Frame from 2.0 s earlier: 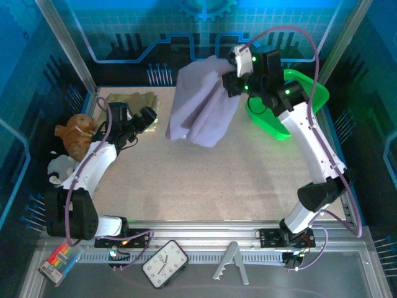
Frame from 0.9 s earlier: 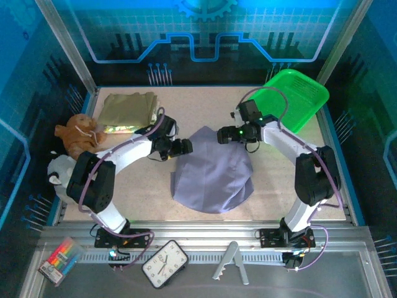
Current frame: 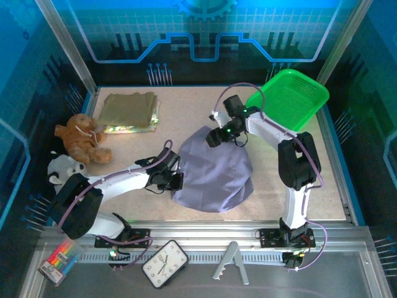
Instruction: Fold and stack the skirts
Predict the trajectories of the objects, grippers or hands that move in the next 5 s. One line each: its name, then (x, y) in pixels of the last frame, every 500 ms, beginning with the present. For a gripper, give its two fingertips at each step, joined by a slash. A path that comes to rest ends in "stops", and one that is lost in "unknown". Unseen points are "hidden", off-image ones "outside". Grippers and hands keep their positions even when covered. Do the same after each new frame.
lavender skirt: (213, 171) (200, 140) (198, 113) (200, 126) (201, 138) (198, 134) (196, 132) (195, 134) (195, 134) (195, 134) (196, 130)
robot's left gripper: (180, 186)/(180, 186) (163, 145)/(164, 145) (160, 93)/(161, 93) (168, 159)/(168, 159) (168, 158)/(168, 158) (162, 155)/(162, 155) (158, 159)/(158, 159) (158, 158)/(159, 158) (158, 158)/(159, 158) (159, 157)/(159, 157) (155, 152)/(155, 152)
robot's right gripper: (209, 144)/(219, 138) (210, 124)/(210, 124) (214, 104)/(224, 95) (225, 131)/(245, 133) (230, 156)/(245, 163) (233, 148)/(233, 148) (216, 124)/(225, 126) (220, 135)/(230, 140) (213, 133)/(223, 140) (213, 136)/(219, 140) (225, 131)/(225, 131)

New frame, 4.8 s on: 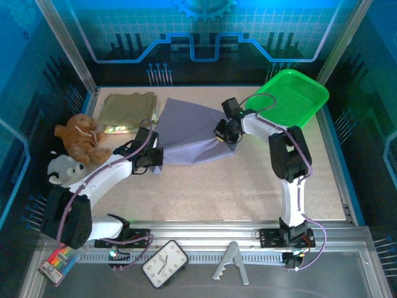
lavender skirt: (195, 133) (198, 124) (210, 117) (204, 72) (203, 106) (200, 133) (200, 133) (199, 140) (198, 145) stops
robot's left gripper: (157, 157)/(157, 157) (154, 126)/(154, 126) (158, 81)/(158, 82) (159, 39)/(159, 39) (156, 130)/(167, 137) (145, 142)/(168, 144) (162, 147)/(180, 140) (162, 158)/(179, 147) (158, 170)/(176, 159) (146, 171)/(163, 158) (142, 189)/(154, 177)
robot's right gripper: (219, 138)/(219, 138) (239, 111)/(240, 112) (261, 73)/(262, 73) (254, 42)/(254, 43) (237, 134)/(240, 135) (234, 145)/(253, 150) (218, 138)/(235, 144) (216, 144)/(232, 153) (221, 152)/(238, 160) (235, 139)/(255, 146) (242, 140)/(262, 147)

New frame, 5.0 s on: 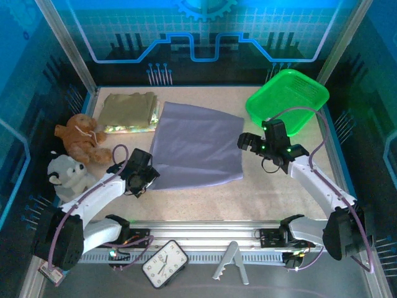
lavender skirt: (197, 147) (197, 147) (197, 147) (197, 147) (197, 147) (197, 147) (196, 147) (194, 144) (194, 135) stops
robot's left gripper: (142, 189)/(154, 177) (146, 190)/(154, 181) (149, 184)/(152, 180) (150, 177)/(150, 177) (150, 178)/(150, 178) (150, 179)/(150, 178) (148, 178)/(148, 178) (141, 154)/(142, 154) (149, 113)/(150, 113) (153, 109)/(154, 108) (157, 107)/(157, 106)
robot's right gripper: (242, 140)/(262, 147) (241, 137)/(261, 144) (241, 141)/(259, 147) (237, 159)/(249, 165) (237, 172)/(245, 177) (236, 174)/(242, 178) (239, 175)/(240, 175) (242, 159)/(242, 159) (241, 136)/(241, 136) (240, 129)/(240, 129) (240, 130)/(240, 130)

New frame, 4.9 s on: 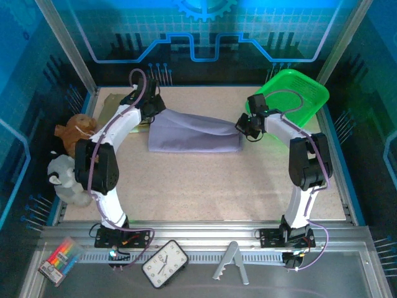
lavender skirt: (194, 133) (195, 133) (196, 133) (197, 139) (198, 146) (198, 151) stops
robot's left gripper: (156, 108)/(156, 108) (159, 110)/(159, 110) (154, 117)/(170, 106) (172, 131)/(187, 119) (170, 155)/(185, 143) (173, 137)/(188, 124) (173, 132)/(187, 120) (171, 134)/(186, 123) (173, 150)/(189, 137) (162, 174)/(179, 161) (175, 167)/(189, 153)
robot's right gripper: (239, 130)/(240, 130) (240, 130)/(241, 131) (231, 124)/(246, 136) (212, 127)/(227, 138) (212, 141)/(227, 150) (210, 129)/(225, 139) (208, 129)/(223, 138) (226, 130)/(243, 139) (217, 134)/(232, 145) (213, 150)/(229, 160) (200, 152)/(217, 162)

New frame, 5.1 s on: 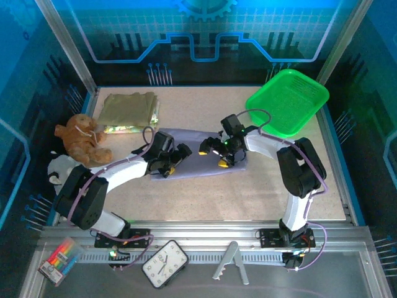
lavender skirt: (198, 153) (198, 153) (198, 154) (198, 155) (198, 155) (198, 154) (196, 155) (184, 155) (181, 156) stops
robot's left gripper: (174, 169)/(188, 155) (168, 173)/(182, 158) (176, 163)/(192, 154) (194, 172)/(194, 172) (195, 174)/(195, 174) (196, 173)/(196, 173) (165, 155)/(176, 151) (155, 162)/(157, 161) stops
robot's right gripper: (201, 154)/(218, 164) (219, 156)/(237, 166) (241, 159)/(254, 170) (236, 163)/(245, 174) (233, 164)/(240, 174) (233, 159)/(238, 165) (240, 154)/(240, 154) (197, 139)/(198, 139) (177, 166)/(178, 165) (170, 171)/(171, 169) (186, 143)/(187, 142)

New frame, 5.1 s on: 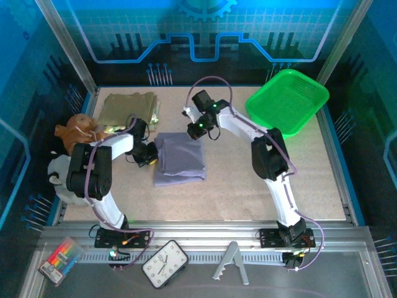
lavender skirt: (180, 158) (185, 159) (190, 158) (193, 157) (191, 155) (189, 151) (189, 151) (190, 151) (191, 151) (192, 153) (193, 155)
robot's left gripper: (156, 161)/(156, 161) (174, 146)/(174, 146) (174, 130)/(189, 129) (160, 146)/(179, 140) (159, 144)/(177, 138) (158, 152)/(170, 146) (160, 158)/(172, 150) (165, 159)/(175, 151) (170, 156)/(176, 151) (153, 154)/(163, 150) (175, 153)/(176, 153)
robot's right gripper: (190, 136)/(190, 136) (203, 166)/(203, 166) (208, 146)/(220, 148) (208, 146)/(210, 145) (195, 130)/(196, 130) (201, 134)/(204, 133) (195, 136)/(195, 136) (196, 149)/(196, 149) (196, 149)/(196, 149) (201, 157)/(202, 157) (201, 156)/(202, 157)

